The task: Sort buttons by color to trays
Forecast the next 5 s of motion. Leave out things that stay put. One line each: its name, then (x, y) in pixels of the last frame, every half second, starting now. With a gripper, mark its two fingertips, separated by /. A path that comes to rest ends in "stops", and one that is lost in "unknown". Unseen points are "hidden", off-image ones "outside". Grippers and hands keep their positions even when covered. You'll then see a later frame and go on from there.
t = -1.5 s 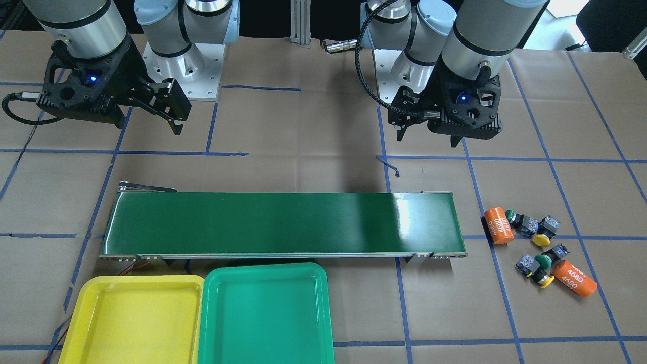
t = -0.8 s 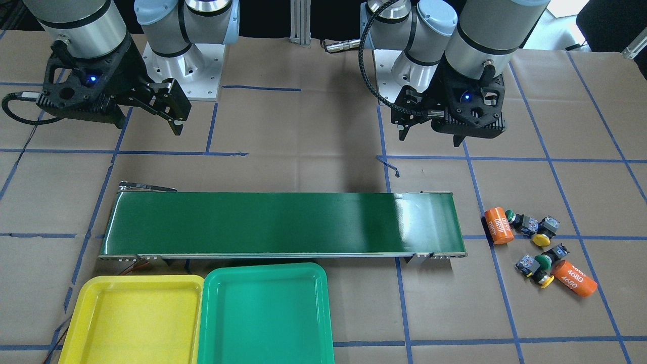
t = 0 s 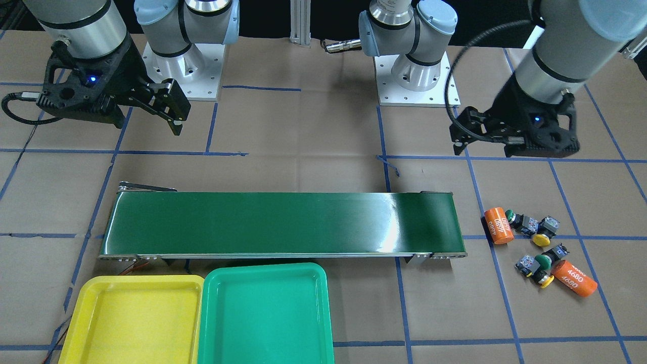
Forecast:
orange cylinder marked 4680: (498, 225) (498, 225) (498, 225) (498, 225) (492, 223) (482, 219) (471, 215) (453, 214) (428, 215) (408, 216) (388, 216)
robot's left gripper: (526, 168)/(483, 168) (532, 204)/(495, 203) (515, 222)/(481, 222) (506, 225)/(475, 224) (496, 224)/(479, 224) (500, 222)/(481, 220) (485, 217)/(467, 204) (456, 222)/(446, 203) (430, 227)/(426, 207) (423, 227)/(419, 198) (468, 233)/(451, 199)
robot's right gripper: (177, 129)/(125, 122) (177, 129)/(125, 122) (177, 129)/(125, 122) (177, 129)/(125, 122) (177, 129)/(125, 122) (178, 128)/(126, 122) (185, 122)/(131, 125) (209, 107)/(169, 136) (203, 130)/(190, 168) (206, 141)/(199, 179) (217, 132)/(212, 170)

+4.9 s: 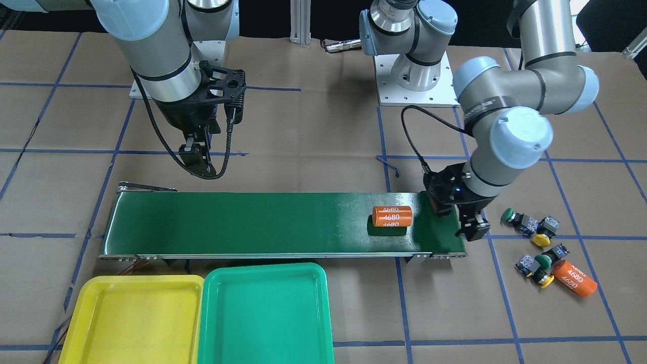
orange cylinder marked 4680: (392, 216) (371, 216) (350, 216) (329, 216) (307, 216) (286, 216) (268, 216) (252, 216) (229, 216) (202, 216) (176, 215)
green push button: (522, 220) (522, 220) (522, 220) (522, 220) (522, 220) (522, 220) (503, 219) (472, 216) (441, 216) (410, 218) (378, 219)
robot's left gripper: (454, 233)/(440, 197) (505, 231)/(488, 197) (519, 227)/(514, 194) (521, 230)/(521, 198) (517, 236)/(518, 206) (519, 231)/(518, 215) (511, 225)/(507, 208) (458, 225)/(453, 208) (423, 226)/(418, 207) (451, 236)/(436, 201) (504, 244)/(485, 209)

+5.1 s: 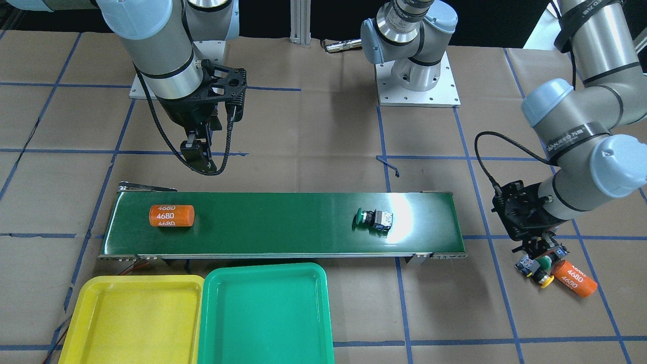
orange cylinder marked 4680: (172, 215) (148, 216) (123, 216) (99, 216) (72, 226) (62, 231) stops
orange cylinder marked 4680: (574, 278) (574, 278) (574, 278) (574, 278) (574, 278) (574, 275) (555, 264) (485, 238) (440, 224) (413, 220) (388, 217)
green push button: (374, 219) (353, 219) (333, 219) (312, 219) (291, 219) (269, 219) (248, 219) (229, 219) (232, 239) (252, 272) (268, 299)
robot's left gripper: (511, 248)/(492, 211) (554, 262)/(549, 223) (571, 268)/(573, 233) (579, 293)/(581, 257) (566, 296)/(568, 266) (568, 290)/(568, 271) (562, 278)/(560, 257) (495, 250)/(491, 229) (427, 228)/(423, 207) (416, 226)/(410, 198) (464, 239)/(447, 203)
robot's right gripper: (217, 129)/(211, 167) (220, 132)/(212, 169) (235, 151)/(225, 188) (276, 179)/(268, 215) (288, 196)/(282, 231) (267, 199)/(260, 234) (247, 210)/(243, 228) (227, 209)/(223, 224) (216, 231)/(211, 248) (246, 283)/(243, 302) (258, 272)/(254, 308)

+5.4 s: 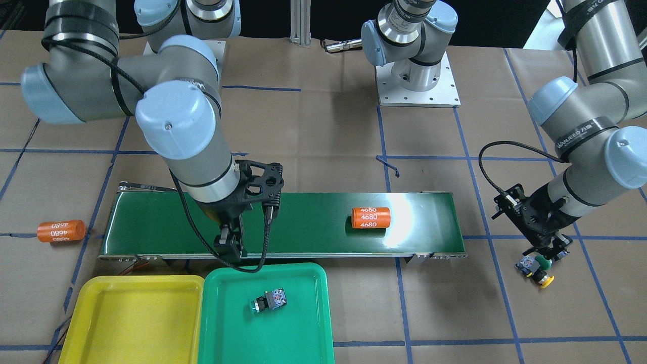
orange cylinder marked 4680: (371, 217) (353, 217) (334, 217) (316, 217) (291, 217) (265, 217) (240, 217) (217, 217) (194, 217) (171, 217) (148, 217)
yellow push button: (546, 231) (546, 231) (546, 231) (546, 231) (508, 227) (469, 222) (431, 218) (396, 214) (374, 213) (353, 213) (332, 213)
robot's left gripper: (518, 250)/(491, 217) (555, 244)/(524, 218) (567, 235)/(536, 212) (559, 237)/(535, 220) (550, 231)/(537, 222) (522, 225)/(509, 212) (436, 225)/(430, 210) (412, 222)/(407, 197) (485, 234)/(465, 200) (554, 249)/(525, 218) (573, 269)/(545, 238)
robot's right gripper: (247, 213)/(242, 255) (245, 165)/(238, 207) (240, 143)/(234, 184) (238, 132)/(232, 172) (239, 133)/(232, 173) (238, 133)/(232, 173) (238, 133)/(232, 173) (238, 133)/(232, 173) (238, 134)/(232, 174) (245, 156)/(239, 195) (270, 183)/(264, 220)

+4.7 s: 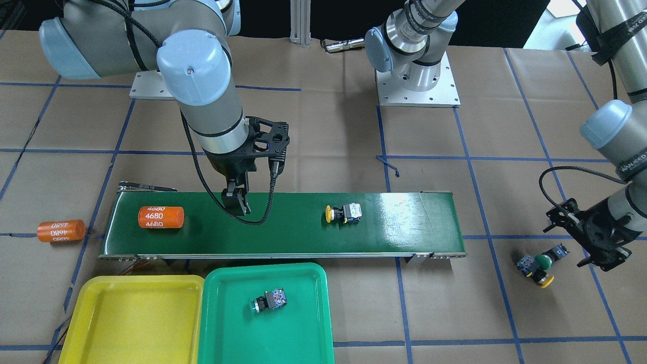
orange cylinder marked 4680: (161, 217) (137, 217) (113, 217) (91, 222) (83, 226) stops
yellow push button: (344, 213) (322, 213) (301, 213) (279, 213) (252, 218) (222, 226) (195, 239) (181, 266) (167, 294) (156, 315) (156, 315)
green push button: (552, 256) (552, 256) (552, 256) (550, 252) (512, 241) (452, 227) (402, 216) (383, 216) (363, 215) (343, 214) (322, 215)
robot's left gripper: (573, 261)/(542, 230) (564, 270)/(539, 239) (557, 270)/(536, 242) (552, 262)/(543, 251) (516, 247)/(509, 234) (430, 229)/(428, 215) (415, 222)/(413, 206) (472, 244)/(465, 207) (527, 256)/(528, 222) (535, 277)/(541, 246) (523, 284)/(530, 254)
robot's right gripper: (252, 169)/(246, 208) (289, 193)/(285, 229) (298, 199)/(294, 234) (283, 200)/(278, 233) (259, 206)/(256, 222) (229, 206)/(225, 223) (191, 238)/(186, 257) (151, 295)/(144, 316) (147, 285)/(133, 324) (169, 220)/(153, 264) (230, 176)/(217, 217)

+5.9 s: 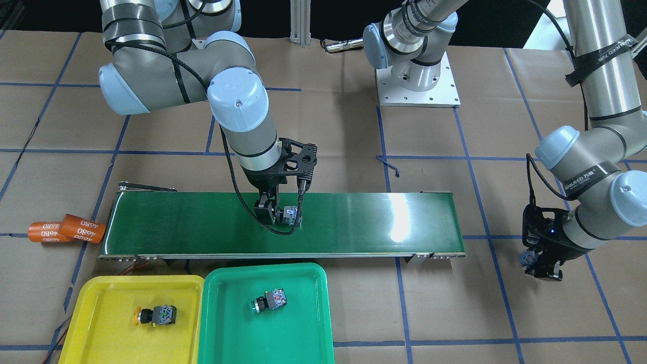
green push button: (283, 215) (262, 215) (240, 216) (217, 217) (221, 241) (242, 280) (263, 318) stops
yellow push button: (537, 265) (488, 238) (452, 225) (423, 220) (398, 218) (377, 217) (356, 216) (335, 216) (314, 217) (294, 217) (274, 217)
robot's left gripper: (525, 271)/(525, 254) (488, 242)/(482, 223) (429, 226)/(423, 208) (415, 226)/(408, 207) (430, 222)/(407, 191) (452, 181)/(413, 162) (467, 153)/(421, 149) (464, 143)/(416, 140) (466, 137)/(418, 134) (465, 138)/(417, 135) (464, 142)/(417, 139)
robot's right gripper: (281, 182)/(274, 218) (268, 186)/(266, 220) (242, 192)/(239, 222) (219, 208)/(217, 220) (205, 238)/(202, 252) (233, 299)/(231, 315) (260, 291)/(255, 325) (243, 217)/(235, 261) (238, 162)/(229, 205) (273, 175)/(264, 213) (276, 192)/(270, 225)

